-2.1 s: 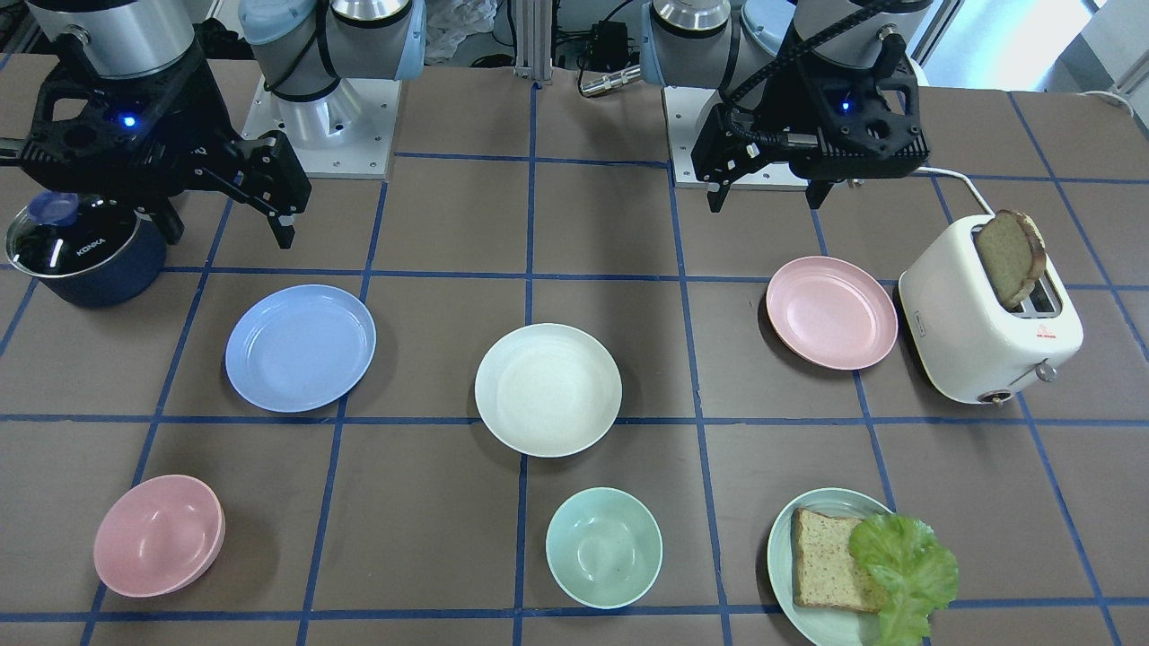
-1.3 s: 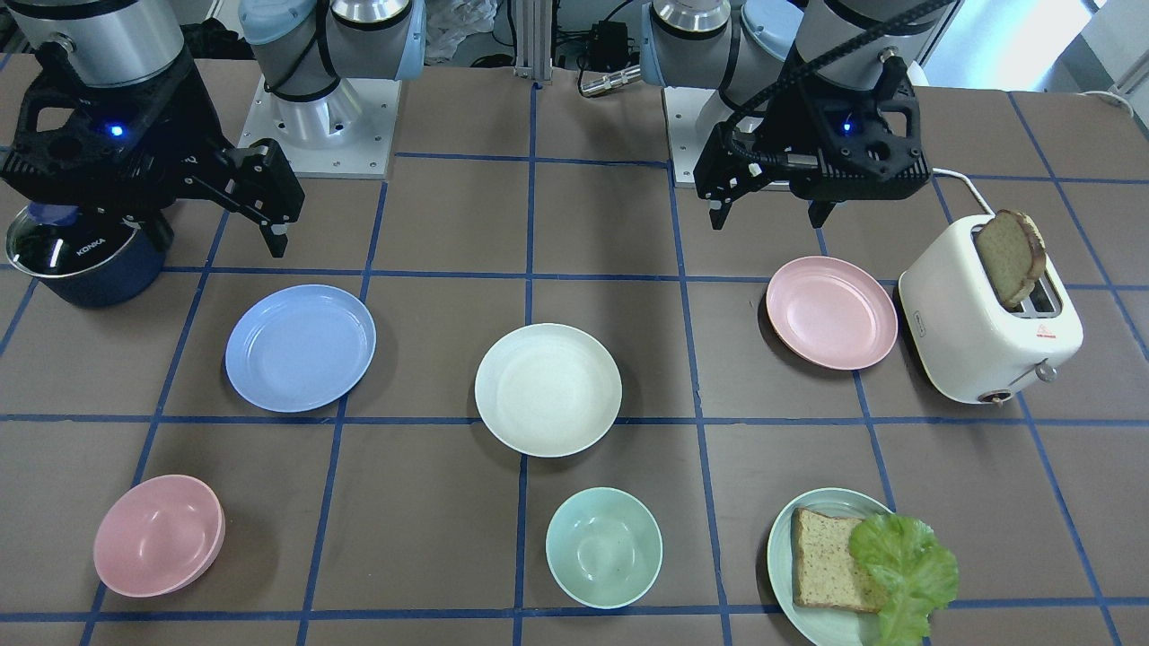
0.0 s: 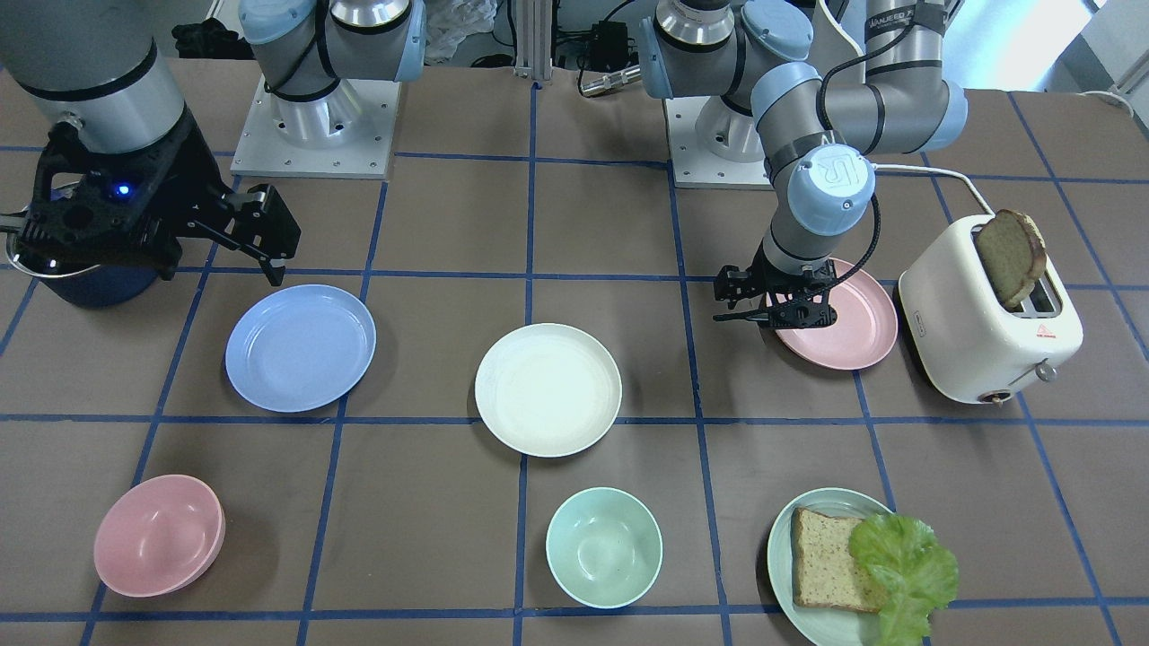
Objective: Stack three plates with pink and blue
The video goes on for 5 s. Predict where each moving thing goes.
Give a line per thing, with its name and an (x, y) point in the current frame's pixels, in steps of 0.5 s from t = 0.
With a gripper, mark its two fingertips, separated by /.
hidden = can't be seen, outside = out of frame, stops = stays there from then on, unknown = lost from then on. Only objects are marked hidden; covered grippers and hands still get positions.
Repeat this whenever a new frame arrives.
pink plate: (831, 312) (831, 312) (831, 312) (831, 312) (823, 318) (802, 334) (733, 349) (645, 363) (570, 376) (557, 384) (551, 388)
robot's left gripper: (790, 315)/(731, 317) (783, 314)/(740, 316) (776, 316)/(749, 317) (766, 318)/(758, 318) (768, 321)/(766, 321) (746, 333)/(744, 333) (653, 344)/(650, 344) (543, 364)/(540, 364) (492, 370)/(489, 370) (491, 378)/(480, 378) (528, 367)/(466, 366)
robot's right gripper: (275, 277)/(177, 271) (234, 300)/(148, 292) (243, 325)/(169, 315) (255, 326)/(189, 317) (265, 332)/(202, 326) (269, 338)/(207, 334) (266, 340)/(212, 335) (252, 340)/(234, 339) (244, 339)/(239, 339) (226, 334)/(222, 334) (218, 328)/(215, 327)

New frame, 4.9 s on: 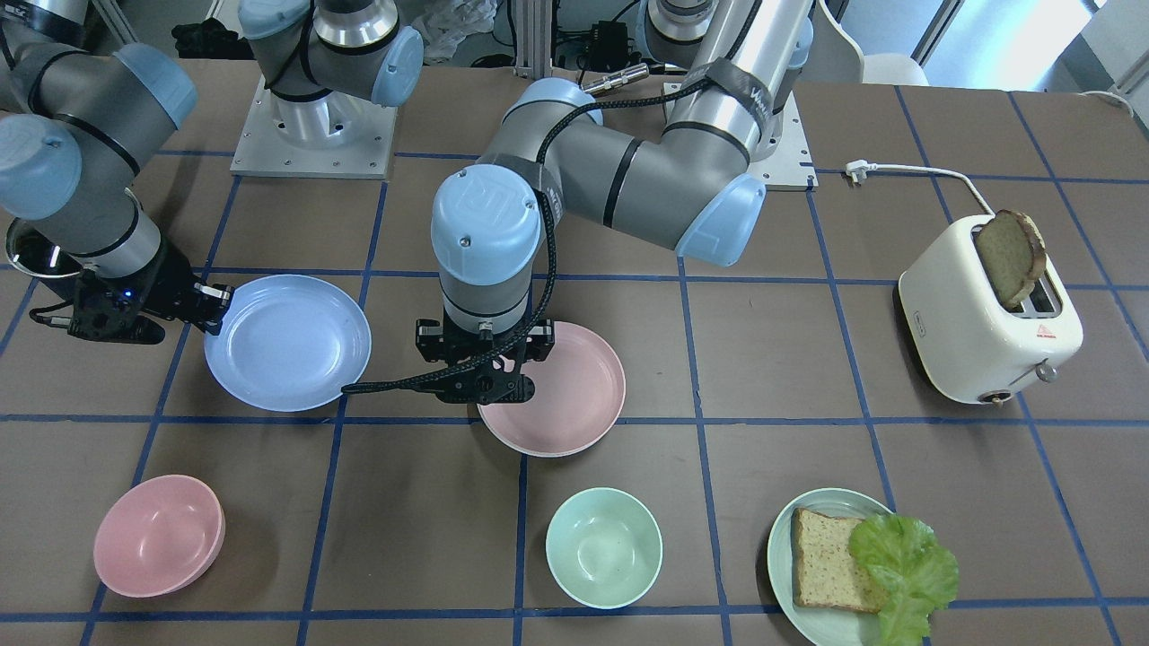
blue plate: (287, 343) (310, 341) (395, 344) (473, 349) (527, 355) (539, 364) (547, 372) (549, 377) stops
robot's left gripper: (511, 373)/(460, 373) (638, 345)/(553, 344) (775, 312)/(687, 312) (786, 293)/(703, 290) (796, 292)/(713, 290) (807, 280)/(720, 278) (808, 282)/(721, 280) (818, 278)/(730, 278) (820, 274)/(732, 274) stops
robot's right gripper: (218, 329)/(215, 328) (235, 325)/(232, 325) (333, 316)/(330, 315) (418, 324)/(415, 324) (472, 330)/(469, 330) (480, 335)/(477, 334) (483, 342)/(475, 340) (454, 369)/(411, 362) (365, 366)/(288, 357) (342, 309)/(251, 300) (359, 273)/(267, 272)

